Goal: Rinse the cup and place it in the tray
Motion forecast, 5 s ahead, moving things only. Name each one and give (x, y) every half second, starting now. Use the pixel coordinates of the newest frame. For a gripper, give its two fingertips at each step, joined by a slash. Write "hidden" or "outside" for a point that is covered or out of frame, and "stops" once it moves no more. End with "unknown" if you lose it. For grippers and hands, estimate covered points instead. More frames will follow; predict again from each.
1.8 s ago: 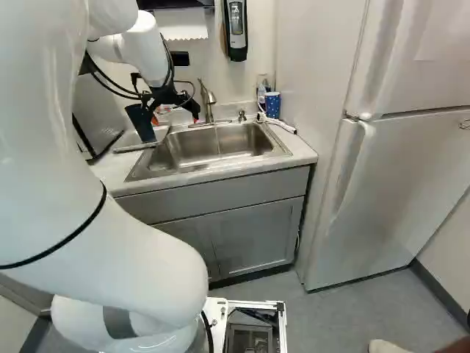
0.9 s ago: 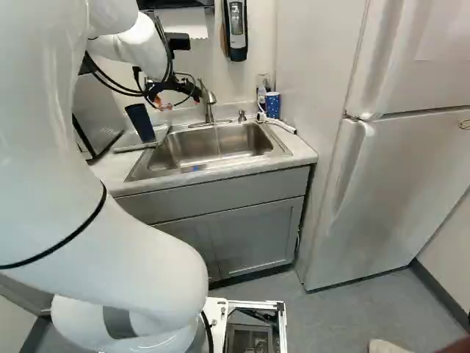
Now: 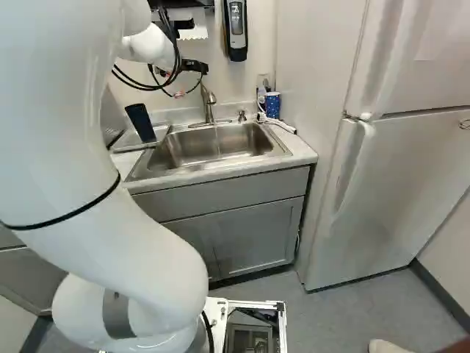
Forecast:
black gripper with orange fingertips: (171, 76)/(206, 74) (174, 72)/(207, 70) (170, 72)/(202, 70) (168, 76)/(201, 74) (168, 79)/(200, 77) (168, 82)/(201, 80) (171, 81)/(205, 79) (163, 85)/(198, 83) (158, 93)/(194, 89) (162, 105)/(199, 102) (166, 116)/(204, 114)

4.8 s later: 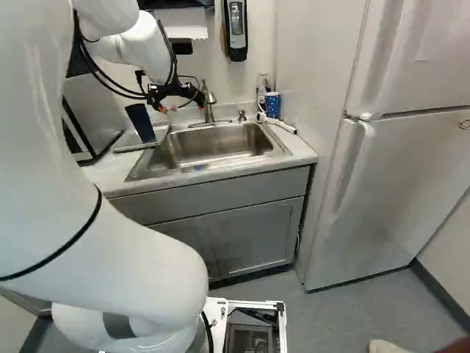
metal faucet handle: (204, 84) (204, 84) (204, 84) (204, 84) (204, 84) (216, 82) (231, 79) (237, 78) (241, 77) stops
black gripper with orange fingertips: (164, 113)/(202, 110) (169, 122)/(207, 120) (172, 127)/(211, 126) stops

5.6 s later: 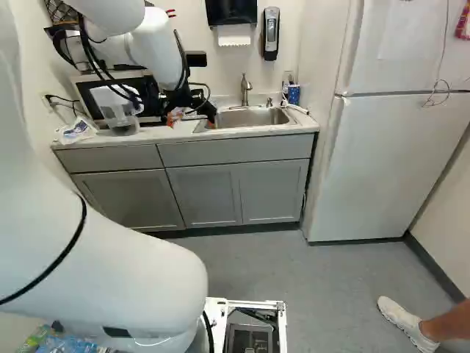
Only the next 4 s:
black gripper with orange fingertips: (172, 127)/(211, 126) (175, 130)/(213, 129) (178, 135)/(216, 132) (183, 142)/(221, 139) (188, 149)/(226, 146) (193, 157)/(231, 154) (195, 163)/(234, 160) (195, 167)/(234, 164) (195, 171)/(234, 168)

